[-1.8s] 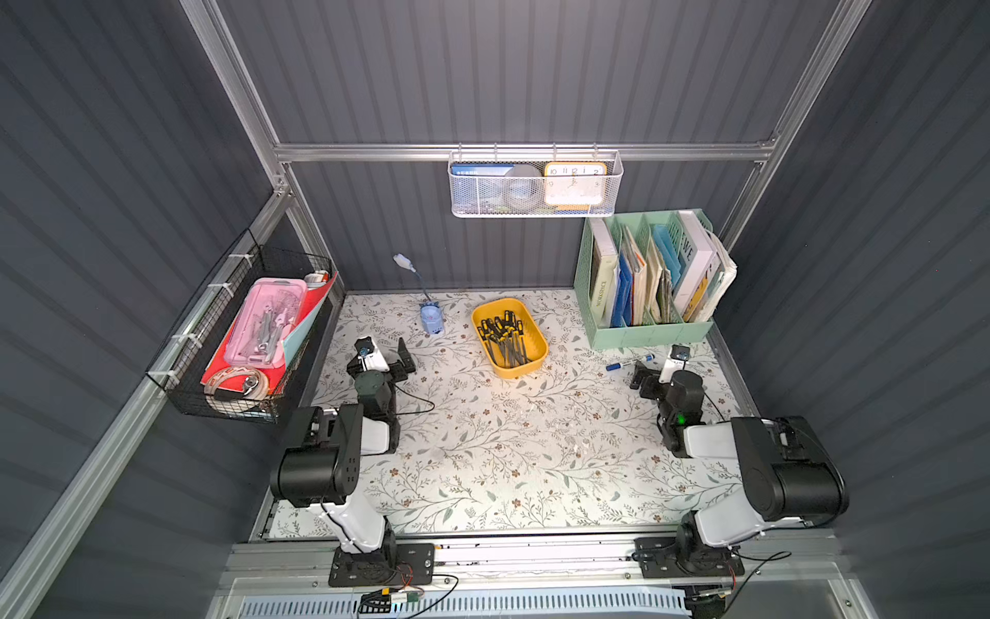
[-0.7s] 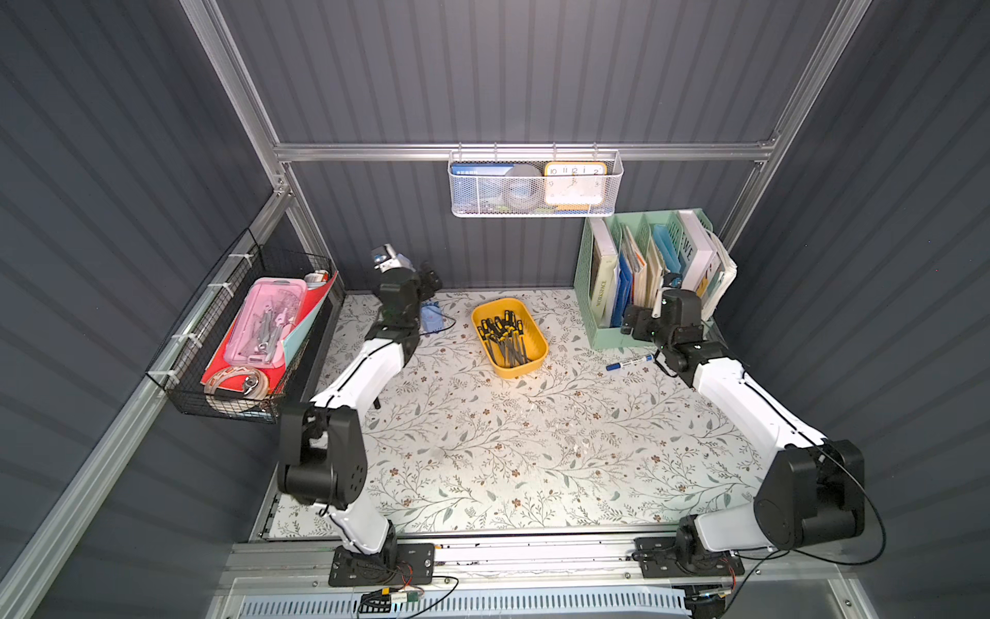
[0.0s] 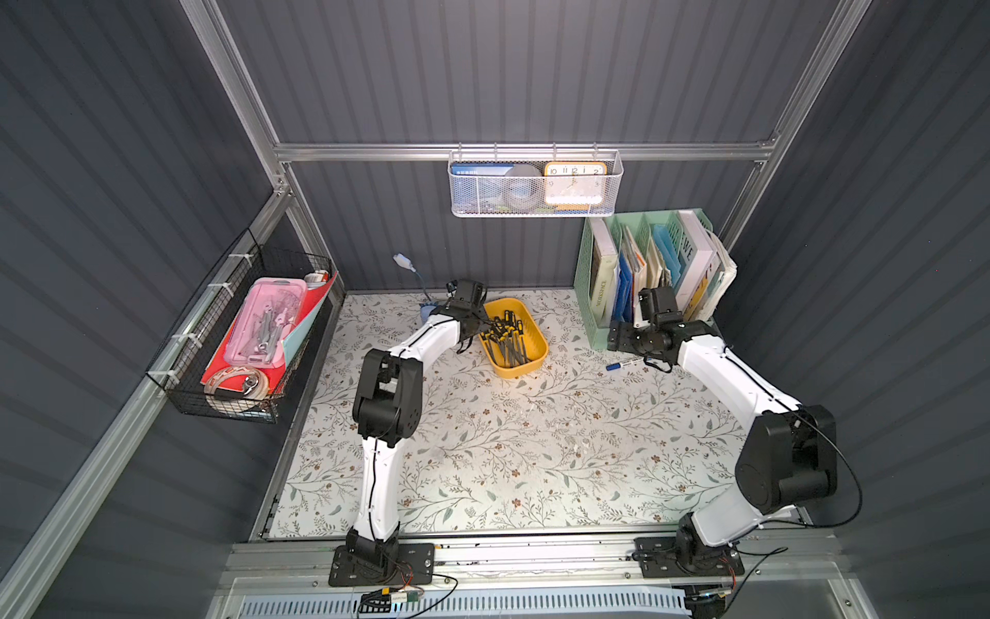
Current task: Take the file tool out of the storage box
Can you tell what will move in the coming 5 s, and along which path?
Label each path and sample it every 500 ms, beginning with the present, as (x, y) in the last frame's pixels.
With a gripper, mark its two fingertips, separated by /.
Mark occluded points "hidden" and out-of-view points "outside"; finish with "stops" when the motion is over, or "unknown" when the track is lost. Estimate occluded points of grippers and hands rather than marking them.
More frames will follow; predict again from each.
yellow storage box: (509, 337) (505, 347) (490, 364) (447, 393) (421, 384) (411, 379) stops
file with black-yellow handle: (506, 339) (502, 349) (487, 366) (444, 395) (418, 387) (408, 382) stops
file with black-yellow handle: (510, 339) (507, 349) (492, 366) (449, 396) (423, 387) (415, 382) stops
file with black-yellow handle: (514, 337) (510, 348) (495, 366) (452, 394) (428, 386) (419, 381) stops
file with black-yellow handle: (518, 337) (515, 348) (500, 366) (459, 394) (436, 386) (427, 381) stops
file with black-yellow handle: (512, 342) (508, 352) (493, 369) (451, 397) (426, 389) (416, 384) stops
robot's left gripper: (469, 326)/(483, 320) (479, 333)/(479, 332) (460, 356)/(461, 356) (407, 381)/(409, 381) (389, 368)/(391, 368) (374, 361)/(388, 360) (384, 328)/(398, 323) (410, 357)/(421, 352) (407, 373)/(418, 367) (400, 376)/(411, 370) (403, 374)/(409, 371)
robot's right gripper: (609, 339)/(641, 343) (608, 344)/(637, 348) (577, 342)/(605, 343) (552, 349)/(579, 353) (551, 356)/(578, 362) (552, 358)/(580, 364) (554, 353)/(583, 359) (553, 358)/(579, 364) (551, 362)/(577, 367) stops

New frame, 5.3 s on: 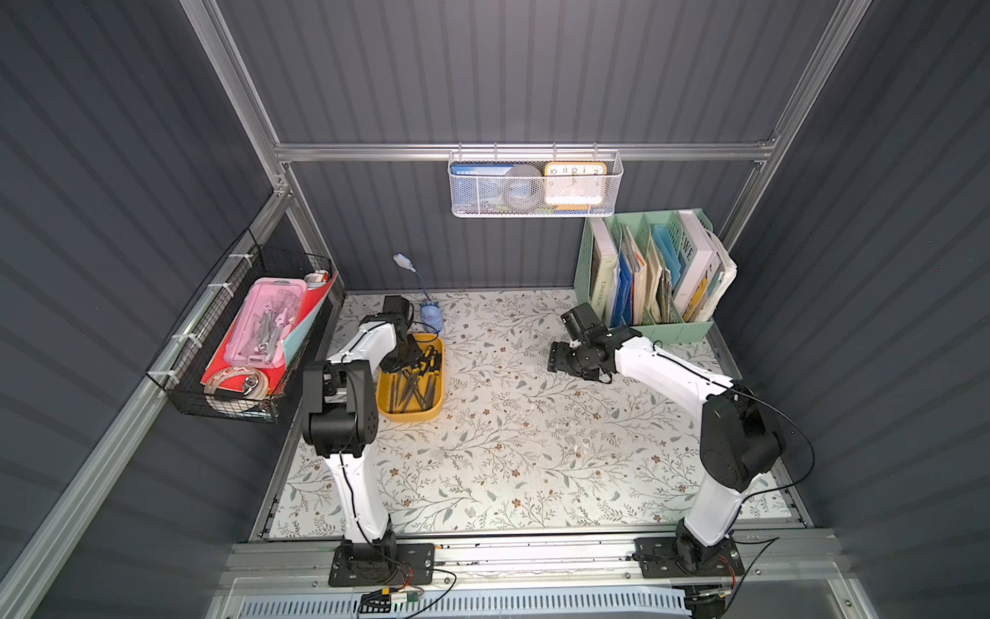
file with black-yellow handle: (411, 379) (411, 379) (411, 379) (410, 379) (410, 376) (450, 362) (467, 375) (468, 383) stops
robot's left gripper: (400, 366)/(405, 363) (399, 365)/(405, 362) (393, 367)/(403, 362) (392, 368)/(402, 363) (394, 361)/(397, 360) (434, 326)/(438, 325) (463, 353)/(466, 352) (463, 366)/(466, 366) (457, 359)/(473, 356) (401, 338)/(415, 332) (396, 353)/(410, 347)

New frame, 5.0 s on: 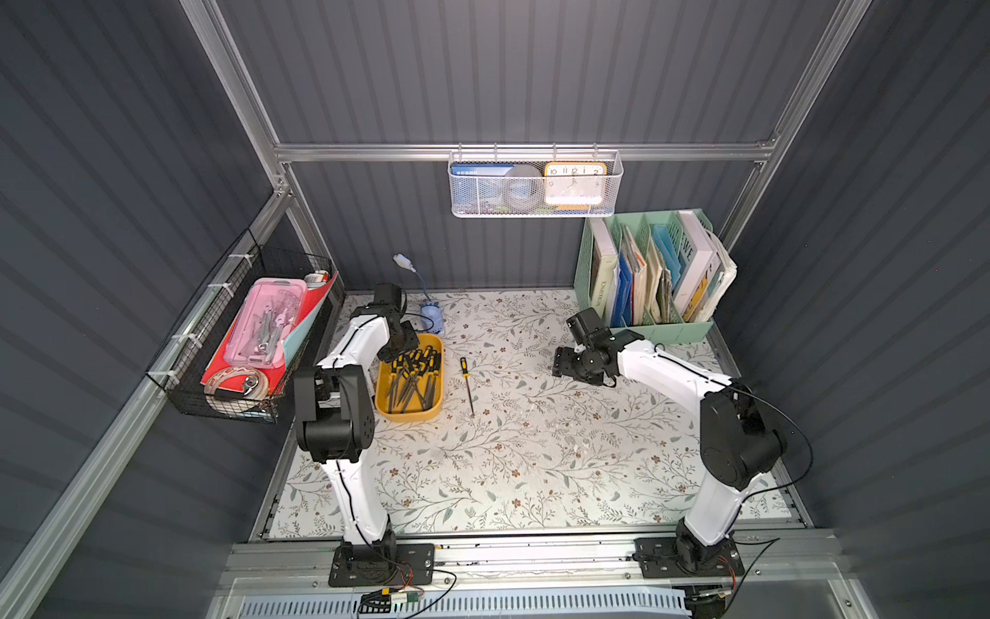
file with black-yellow handle: (415, 379) (415, 379) (415, 379) (423, 368) (462, 353) (482, 372) (480, 380) stops
robot's left gripper: (396, 353)/(410, 347) (403, 363)/(414, 357) (406, 364)/(412, 362) (402, 351)/(407, 349) (467, 322)/(472, 321) (480, 351)/(485, 350) (471, 360)/(488, 354) (466, 328)/(482, 323) (397, 333)/(410, 328) (410, 341)/(424, 338) (417, 349)/(431, 346)

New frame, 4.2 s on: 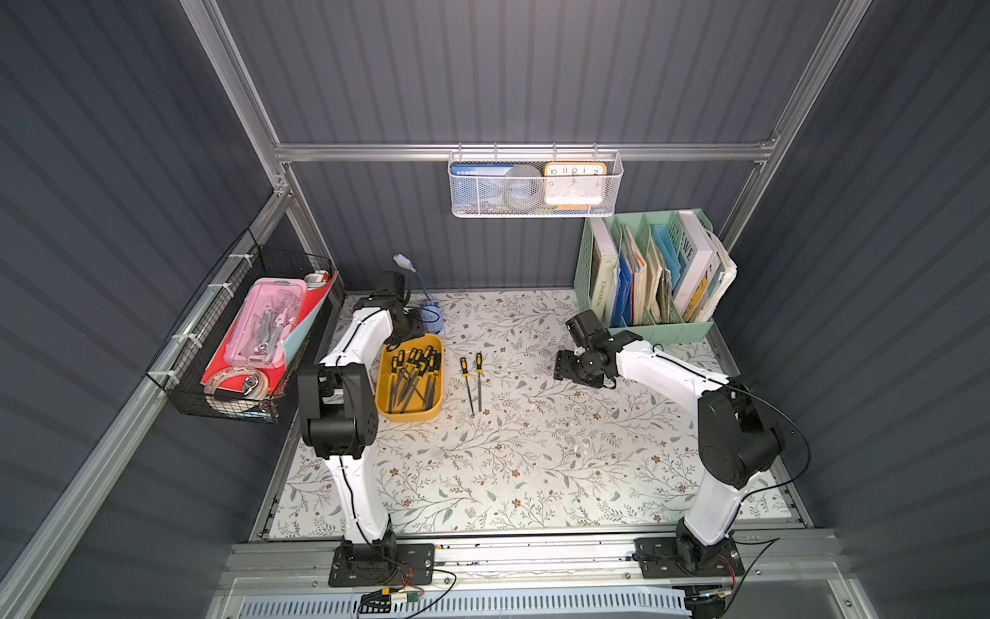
file with black-yellow handle: (419, 378) (419, 377) (419, 376) (420, 373) (425, 359) (431, 345) (479, 351) (493, 374) stops
robot's left gripper: (405, 335)/(419, 331) (412, 346)/(426, 343) (420, 349)/(435, 346) (422, 351)/(434, 349) (424, 351)/(428, 350) (422, 323)/(427, 322) (481, 320)/(486, 318) (490, 344)/(495, 343) (488, 355)/(493, 354) (485, 334)/(499, 331) (430, 323)/(440, 319)

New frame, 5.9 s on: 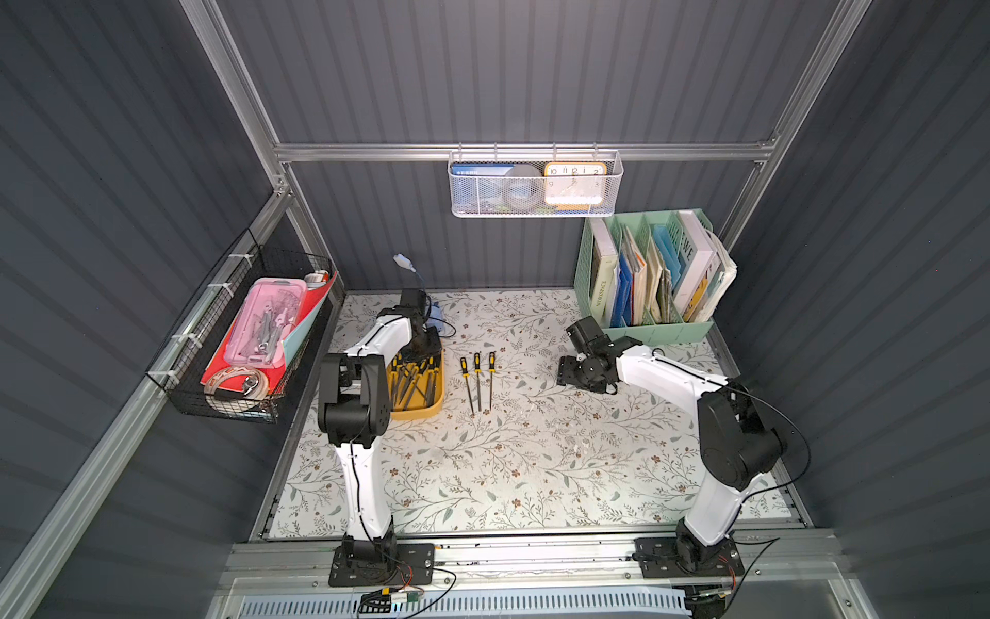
file with black-yellow handle: (427, 376) (427, 376) (427, 376) (427, 376) (460, 341) (509, 355) (511, 371) (508, 378) stops
robot's left gripper: (424, 356)/(436, 352) (424, 357)/(435, 354) (424, 365)/(434, 362) (424, 361)/(429, 360) (449, 303)/(454, 302) (507, 326)/(511, 325) (510, 344)/(514, 344) (507, 358)/(511, 357) (503, 348)/(517, 345) (432, 325)/(446, 321) (416, 353)/(428, 350)

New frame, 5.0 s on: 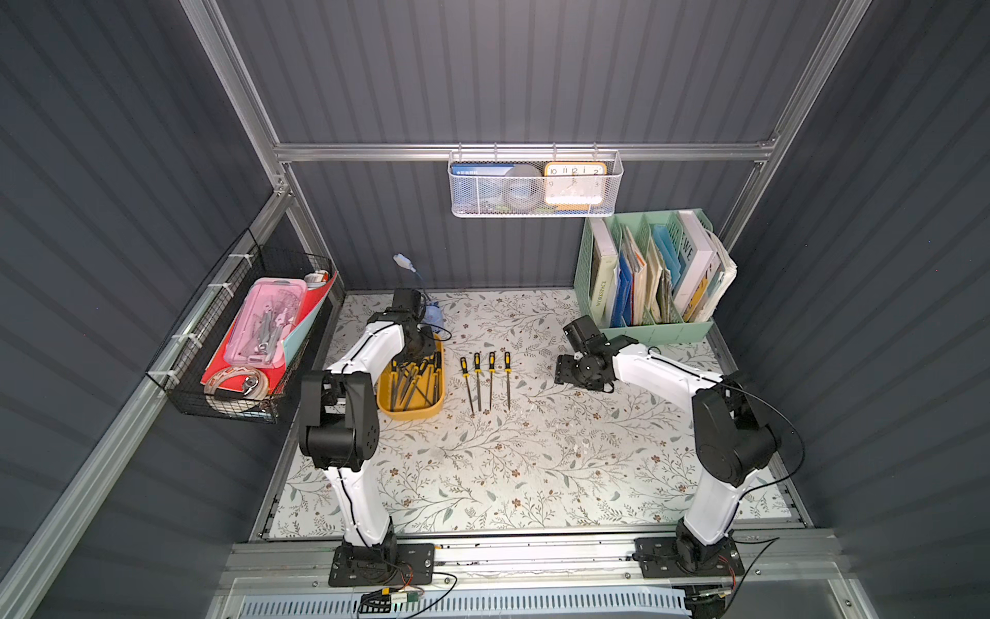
file with black-yellow handle: (416, 381) (416, 381) (416, 381) (416, 381) (418, 380) (428, 359) (463, 343) (526, 371) (527, 376) stops
robot's left gripper: (416, 353)/(428, 350) (418, 363)/(428, 360) (419, 366)/(428, 364) (419, 369)/(426, 368) (416, 375)/(423, 374) (415, 347)/(418, 347) (483, 311)/(487, 310) (526, 353)/(529, 353) (527, 359)/(531, 359) (518, 355)/(531, 354) (422, 326)/(434, 322)

